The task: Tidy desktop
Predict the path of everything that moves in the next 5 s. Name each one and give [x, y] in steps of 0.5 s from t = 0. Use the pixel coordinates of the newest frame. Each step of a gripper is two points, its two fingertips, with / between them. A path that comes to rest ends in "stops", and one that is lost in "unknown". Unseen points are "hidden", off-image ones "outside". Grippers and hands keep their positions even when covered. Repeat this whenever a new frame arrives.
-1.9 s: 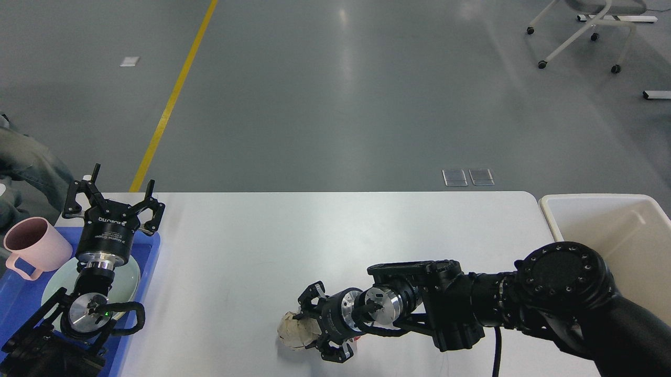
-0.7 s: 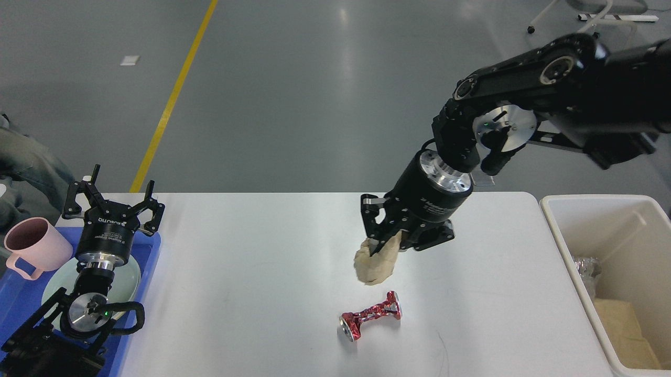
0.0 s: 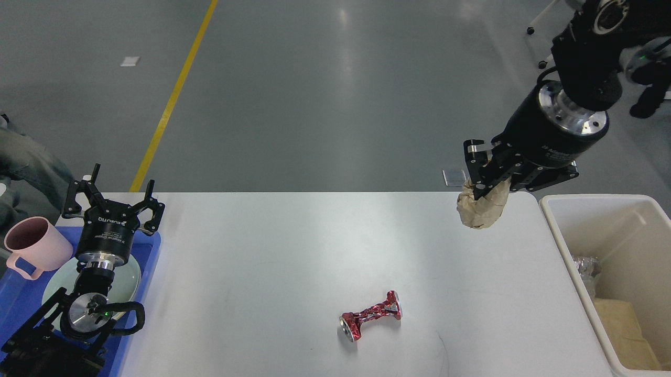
crumpled brown paper: [482, 203] [594, 228] [668, 263] hidden hidden hidden hidden hidden hidden hidden hidden
robot's right gripper: [484, 195]/[484, 195] [629, 200]/[629, 200] outside [633, 306]/[633, 306] [611, 296]/[653, 328] [619, 289]/[661, 321] [620, 282]/[664, 312] [587, 224]/[644, 228] [505, 204]/[570, 203] [474, 214]/[539, 215] [435, 233]/[491, 250]

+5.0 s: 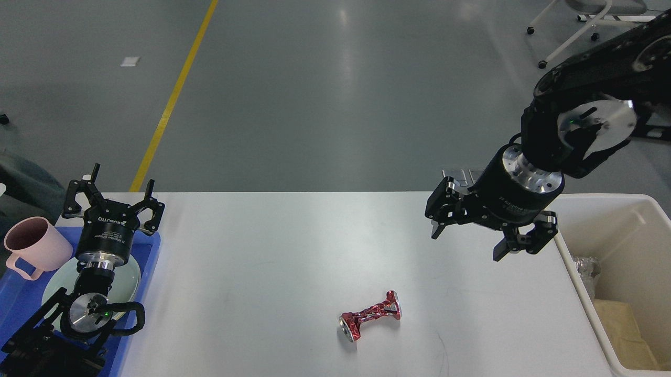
crushed red can: [370, 316] [370, 316] [370, 316] [370, 316] [371, 317] [371, 317] [391, 309] [444, 264] [481, 248] [609, 234] [657, 270]
robot's right gripper: [434, 235]/[489, 252] [370, 290]/[405, 329] [361, 293]/[384, 332] [356, 300]/[368, 332] [361, 314]/[366, 327] [366, 318]/[366, 318] [373, 314]/[373, 314] [436, 268]/[436, 268] [471, 256]/[471, 256] [586, 231]/[586, 231] [670, 268]/[670, 268]

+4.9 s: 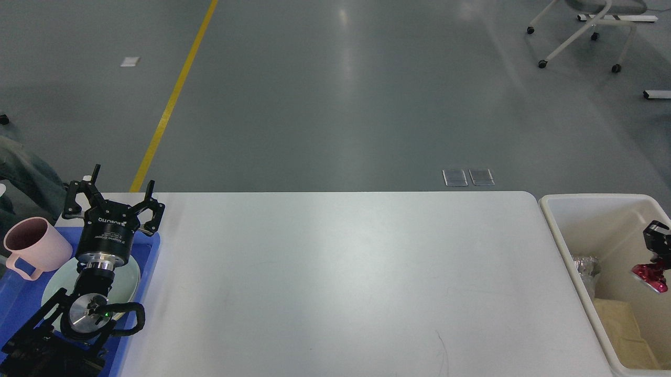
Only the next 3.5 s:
crushed red can: [657, 266] [654, 293] [645, 307] [628, 306] [619, 309] stops
robot's right gripper: [660, 261]/[660, 261] [663, 297]/[663, 297] [648, 312]/[648, 312] [630, 292]/outside [632, 270]/outside [612, 176]/[608, 216] [590, 127]/[555, 160] [563, 173]/[521, 195]

